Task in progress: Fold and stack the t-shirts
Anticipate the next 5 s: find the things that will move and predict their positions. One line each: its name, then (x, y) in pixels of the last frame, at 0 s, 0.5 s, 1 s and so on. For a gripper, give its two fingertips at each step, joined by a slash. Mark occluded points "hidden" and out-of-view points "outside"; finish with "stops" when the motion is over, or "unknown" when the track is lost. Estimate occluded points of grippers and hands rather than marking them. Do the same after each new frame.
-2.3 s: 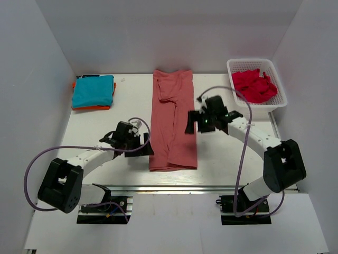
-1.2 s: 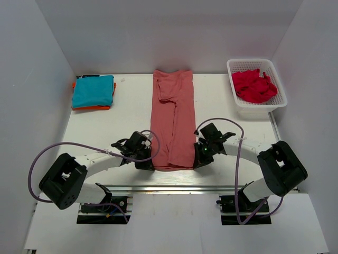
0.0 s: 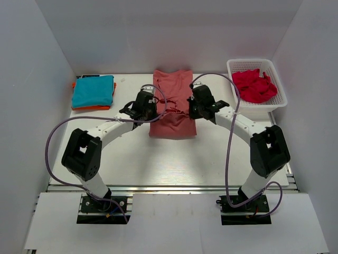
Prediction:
robot's left gripper: (157, 117)/(157, 117) (158, 107)/(158, 107) (158, 105)/(158, 105) (149, 98)/(164, 97) (161, 101)/(174, 103) (160, 101)/(173, 102) (154, 97)/(165, 97) (148, 94)/(161, 95) (144, 124)/(157, 123) (153, 127)/(157, 127) (154, 136)/(154, 136)
robot's right gripper: (190, 114)/(190, 114) (190, 107)/(190, 107) (191, 104)/(191, 104) (183, 95)/(196, 95) (177, 102)/(190, 101) (178, 105)/(189, 106) (179, 101)/(189, 103) (183, 96)/(194, 96) (189, 121)/(200, 123) (191, 126)/(193, 126) (195, 130)/(195, 130)

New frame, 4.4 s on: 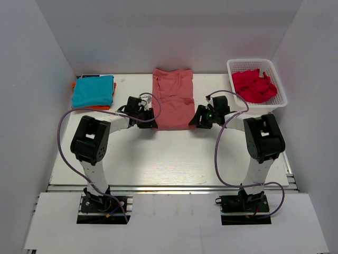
salmon pink t-shirt: (173, 100) (173, 104) (172, 123) (171, 127) (170, 124) (168, 120) (168, 118) stops
robot's left gripper: (152, 127)/(158, 127) (155, 131)/(155, 131) (156, 140)/(156, 140) (153, 129)/(153, 129) (145, 113)/(145, 113) (146, 105)/(146, 105) (148, 102)/(148, 102) (140, 99)/(154, 95) (152, 98)/(164, 95) (153, 104)/(164, 101) (152, 96)/(164, 95)
robot's right gripper: (189, 124)/(196, 126) (193, 128)/(193, 128) (200, 136)/(200, 136) (197, 127)/(197, 127) (191, 110)/(191, 110) (191, 105)/(191, 105) (189, 101)/(189, 101) (186, 92)/(195, 95) (178, 110)/(183, 112) (183, 120)/(187, 123) (183, 105)/(188, 106)

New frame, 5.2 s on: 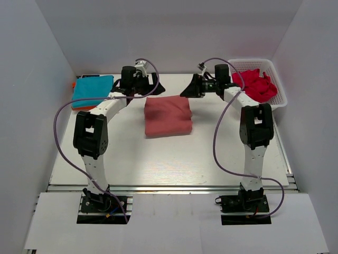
salmon pink t-shirt: (168, 116) (169, 115) (170, 114) (170, 114) (170, 114) (170, 115) (170, 115) (170, 114) (169, 114) (157, 108) (137, 98)
robot's left gripper: (152, 89)/(165, 89) (152, 103)/(164, 101) (151, 93)/(163, 93) (158, 110)/(169, 112) (158, 126)/(168, 126) (151, 121)/(164, 122) (143, 113)/(158, 112) (144, 117)/(156, 116) (155, 113)/(155, 113) (143, 97)/(144, 98) (123, 83)/(124, 83)
robot's right gripper: (180, 95)/(185, 96) (176, 97)/(181, 101) (178, 92)/(185, 95) (173, 114)/(179, 114) (176, 124)/(182, 126) (182, 121)/(188, 122) (196, 110)/(208, 109) (203, 109)/(217, 110) stops

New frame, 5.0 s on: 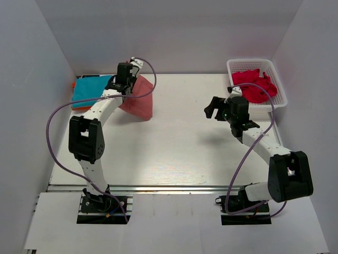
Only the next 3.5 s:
salmon pink t-shirt: (138, 98) (116, 83) (108, 85) (101, 87) (96, 88) stops
robot's left gripper: (124, 84)/(125, 84) (106, 67)/(107, 68) (94, 67)/(95, 68) (82, 78)/(83, 78) (64, 82)/(81, 82) (74, 78)/(92, 76) (137, 102)/(154, 105) unknown
robot's right gripper: (205, 109)/(220, 110) (201, 104)/(214, 105) (198, 101)/(211, 102) (196, 100)/(209, 101) (194, 99)/(206, 100) (193, 102)/(205, 102) (198, 119)/(210, 119) unknown

